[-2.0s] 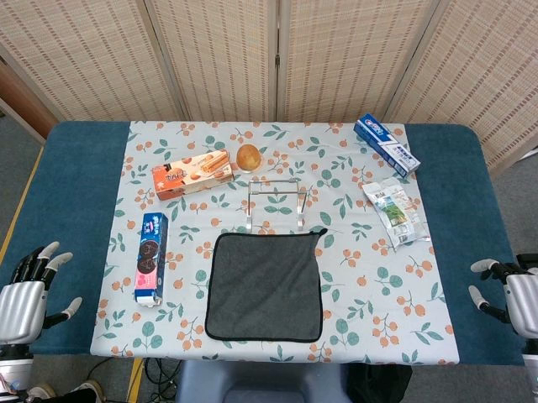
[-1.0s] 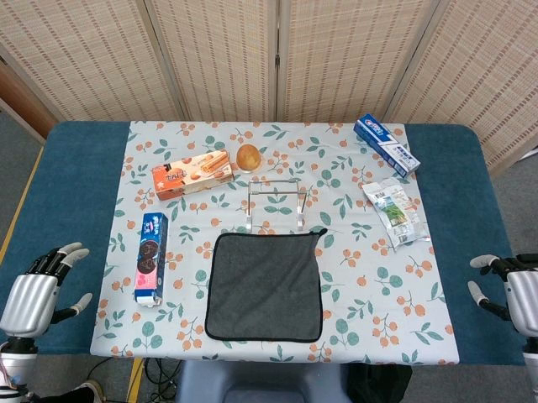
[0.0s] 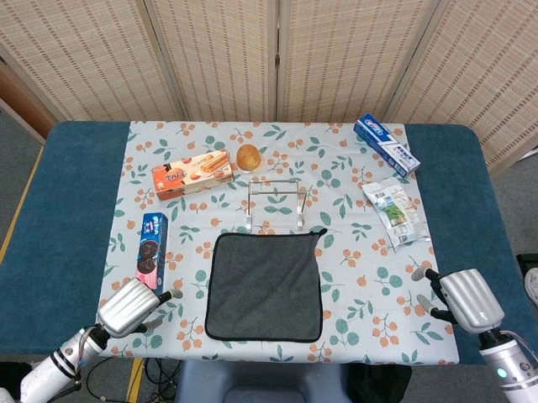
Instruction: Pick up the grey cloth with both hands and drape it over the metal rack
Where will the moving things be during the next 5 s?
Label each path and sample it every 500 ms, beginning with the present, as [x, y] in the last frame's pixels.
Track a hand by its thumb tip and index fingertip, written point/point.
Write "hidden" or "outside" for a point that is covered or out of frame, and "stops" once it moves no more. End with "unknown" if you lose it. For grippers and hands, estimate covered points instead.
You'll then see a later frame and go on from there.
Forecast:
left robot hand: [161, 321]/[180, 295] [186, 336]/[206, 312] [205, 339]/[222, 320] [214, 338]/[231, 321] [215, 333]/[227, 320] [219, 328]/[224, 324] [219, 327]/[222, 324] stops
right robot hand: [419, 296]/[414, 278] [395, 313]/[389, 292] [383, 325]/[373, 300] [383, 326]/[373, 301] [378, 326]/[369, 302] [368, 328]/[357, 306] [348, 336]/[336, 318] [331, 340]/[317, 324] [322, 340]/[307, 325] [317, 339]/[302, 325] [311, 334]/[298, 320]

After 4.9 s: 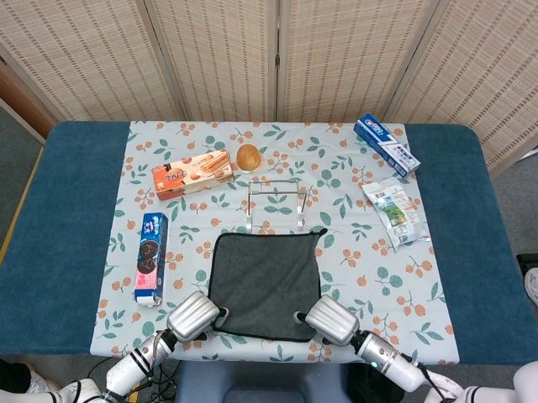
grey and blue cloth: [265, 285] [265, 284] [265, 282] [266, 276] [272, 260] [287, 249] [292, 237] [294, 223] [286, 210] [281, 204] [272, 197]
left robot hand: [218, 327]/[219, 324] [217, 326]/[219, 322] [217, 322]/[218, 319] [220, 310]/[222, 305] [228, 274]/[232, 269] [244, 251]/[247, 244] [262, 226]/[261, 218] [261, 205]/[259, 198] [246, 185]/[242, 178] [236, 175]/[228, 168] [228, 162]/[224, 155]
right robot hand: [313, 336]/[298, 322] [303, 326]/[295, 316] [304, 320]/[298, 313] [308, 305]/[303, 297] [324, 269]/[319, 261] [343, 239]/[340, 231] [343, 215]/[341, 207] [340, 193]/[338, 184] [328, 179]/[327, 171] [319, 170]/[317, 162] [316, 166]/[315, 157]

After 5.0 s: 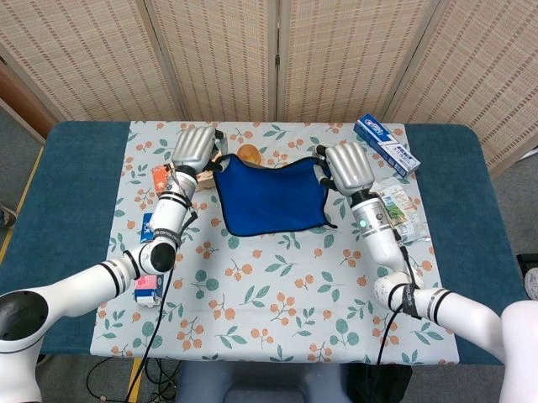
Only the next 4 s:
grey and blue cloth: [272, 197] [274, 197] [275, 194] [277, 203] [277, 208] stops
left robot hand: [228, 162]/[224, 155] [231, 163]/[228, 156] [230, 162]/[229, 146] [227, 167]/[224, 125] [208, 166]/[203, 118] [157, 177]/[148, 133] [113, 221]/[103, 176] [85, 258]/[74, 212] [71, 277]/[59, 232]
right robot hand: [316, 166]/[315, 157] [315, 166]/[313, 156] [316, 164]/[313, 150] [317, 170]/[314, 128] [332, 167]/[327, 134] [368, 187]/[361, 168] [411, 225]/[405, 211] [440, 257]/[435, 246] [455, 275]/[451, 265]

